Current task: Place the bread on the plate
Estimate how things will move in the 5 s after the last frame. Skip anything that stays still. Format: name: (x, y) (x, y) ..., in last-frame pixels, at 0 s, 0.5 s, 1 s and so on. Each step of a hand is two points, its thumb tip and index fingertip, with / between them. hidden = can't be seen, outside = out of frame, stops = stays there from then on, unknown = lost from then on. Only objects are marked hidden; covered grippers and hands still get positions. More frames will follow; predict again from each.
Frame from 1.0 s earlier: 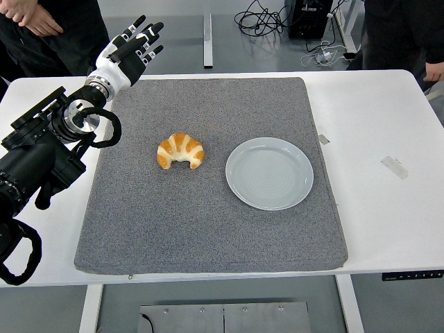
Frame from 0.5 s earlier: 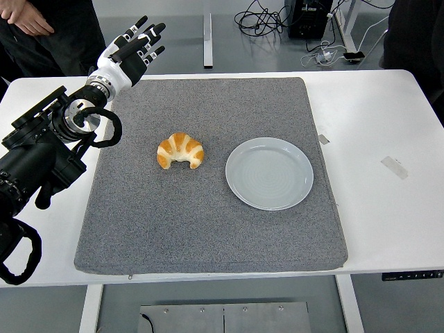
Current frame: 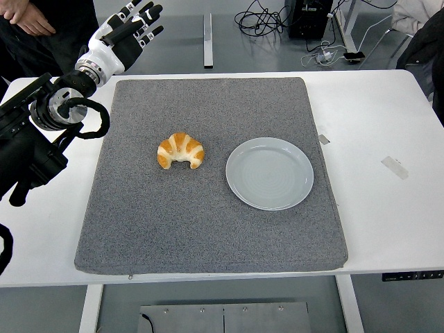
croissant: (180, 150) (180, 150) (180, 150) (180, 150) (180, 150) (180, 150) (180, 150) (181, 149) (182, 146) (185, 127) (191, 86)
black and white robot hand: (161, 8)/(141, 0) (181, 65)/(176, 25) (181, 130)/(196, 73) (169, 153)/(193, 103) (172, 162)/(198, 114) (185, 165)/(208, 118) (189, 167)/(212, 122) (184, 163)/(207, 118) (183, 159)/(201, 128) (187, 139)/(202, 118) (194, 98)/(209, 76)

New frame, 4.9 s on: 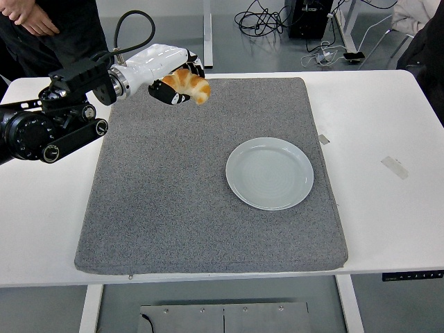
croissant: (186, 85) (210, 87) (262, 123) (267, 144) (256, 155) (254, 167) (252, 171) stops
black and white robot hand: (189, 98)/(203, 76) (212, 100)/(228, 78) (261, 134)/(282, 116) (265, 154)/(287, 138) (255, 164)/(276, 150) (253, 175)/(275, 161) (251, 179)/(273, 165) (249, 183)/(285, 153) (271, 167)/(314, 123) (283, 112)/(307, 59) (223, 39)/(206, 6)

